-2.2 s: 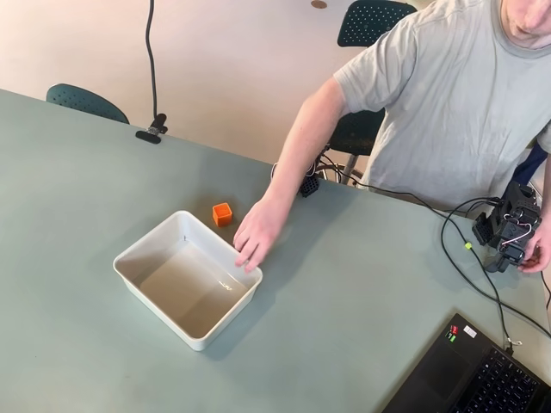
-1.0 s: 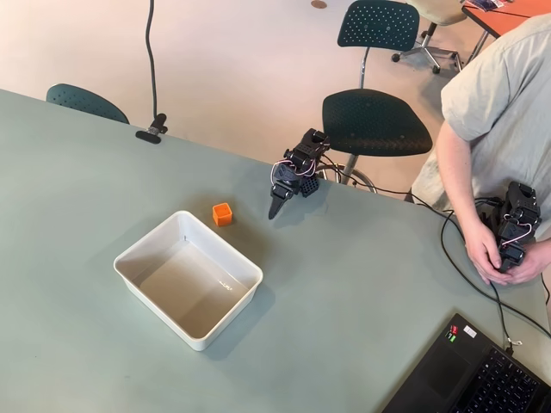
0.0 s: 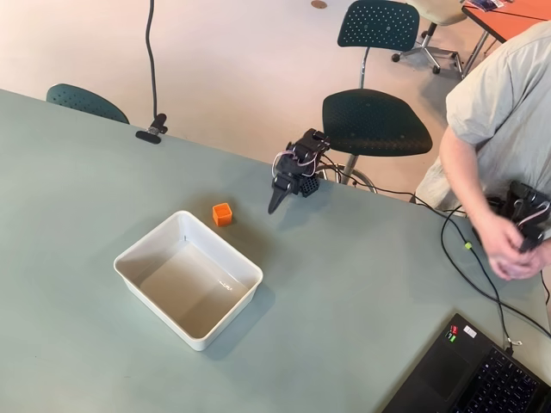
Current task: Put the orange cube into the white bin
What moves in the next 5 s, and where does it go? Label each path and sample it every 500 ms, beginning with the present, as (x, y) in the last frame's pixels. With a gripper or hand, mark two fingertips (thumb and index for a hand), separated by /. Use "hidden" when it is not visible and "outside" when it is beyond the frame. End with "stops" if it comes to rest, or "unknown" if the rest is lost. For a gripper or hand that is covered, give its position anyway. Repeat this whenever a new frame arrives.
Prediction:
black robot gripper: (269, 213)/(271, 212) (249, 206)/(252, 205) (229, 199)/(232, 198) (221, 199)/(231, 199) (215, 203)/(235, 201) (210, 206)/(238, 203) (212, 213)/(241, 207) (209, 218)/(237, 211) (212, 219)/(236, 213) stops
hand on the left: (522, 247)/(529, 261) (497, 249)/(502, 263) (472, 251)/(475, 265) (463, 254)/(467, 269) (457, 257)/(464, 272) (451, 261)/(461, 275) (446, 267)/(456, 281) (440, 270)/(451, 283) (439, 270)/(450, 284) (440, 270)/(451, 284) (441, 265)/(453, 279)
hand on the right: (530, 250)/(507, 268) (511, 250)/(489, 266) (492, 250)/(470, 264) (488, 251)/(465, 267) (487, 253)/(464, 270) (486, 255)/(462, 274) (481, 259)/(459, 278) (477, 262)/(454, 281) stops

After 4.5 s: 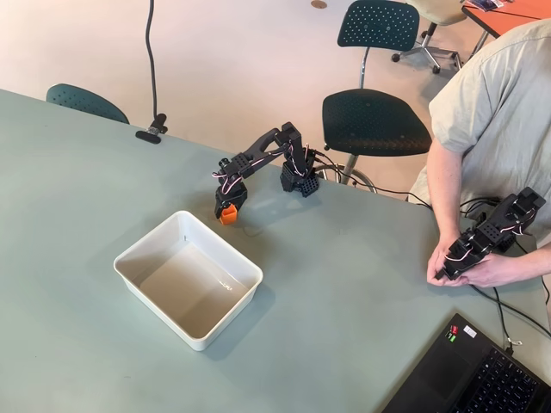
orange cube: (227, 213) (226, 213) (224, 212) (217, 209) (211, 206) (199, 250) (184, 272) (180, 269) stops
black robot gripper: (217, 218)/(236, 213) (216, 217)/(235, 211) (214, 216)/(233, 209) (209, 211)/(227, 208) (203, 206)/(220, 206) (195, 245)/(212, 243) (190, 236)/(207, 239) (194, 192)/(210, 198) (220, 199)/(234, 201) (245, 206)/(257, 203) (259, 210)/(268, 207)
hand on the left: (440, 270)/(451, 284) (441, 265)/(453, 279) (443, 261)/(455, 274) (476, 273)/(487, 287) (509, 285)/(518, 301) (496, 311)/(505, 327) (493, 293)/(499, 310) (500, 233)/(505, 251) (506, 244)/(511, 261) (512, 256)/(517, 271) (509, 262)/(514, 275)
hand on the right: (476, 262)/(455, 279) (476, 259)/(454, 277) (475, 256)/(454, 274) (503, 272)/(481, 291) (531, 288)/(508, 308) (519, 307)/(499, 329) (515, 292)/(493, 313) (515, 248)/(493, 262) (523, 252)/(501, 267) (531, 256)/(510, 271) (529, 258)/(510, 273)

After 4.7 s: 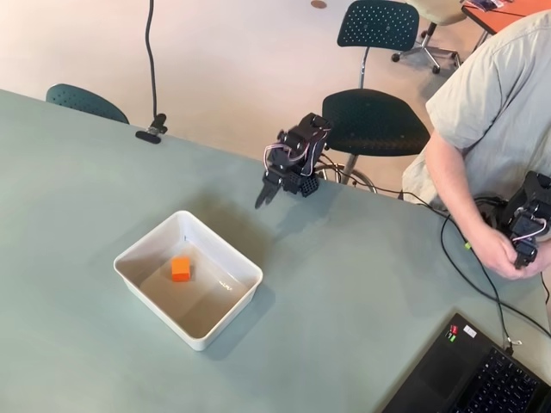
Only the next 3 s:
black robot gripper: (256, 208)/(267, 204) (261, 212)/(269, 209) (266, 215)/(270, 213) (268, 218)/(271, 216) (264, 215)/(268, 213) stops
hand on the left: (515, 261)/(519, 274) (506, 263)/(510, 276) (497, 265)/(501, 277) (491, 265)/(494, 277) (482, 262)/(489, 278) (467, 235)/(472, 252) (450, 191)/(446, 206)
hand on the right: (534, 257)/(514, 273) (527, 259)/(508, 274) (519, 260)/(501, 275) (517, 261)/(498, 275) (513, 255)/(491, 271) outside outside

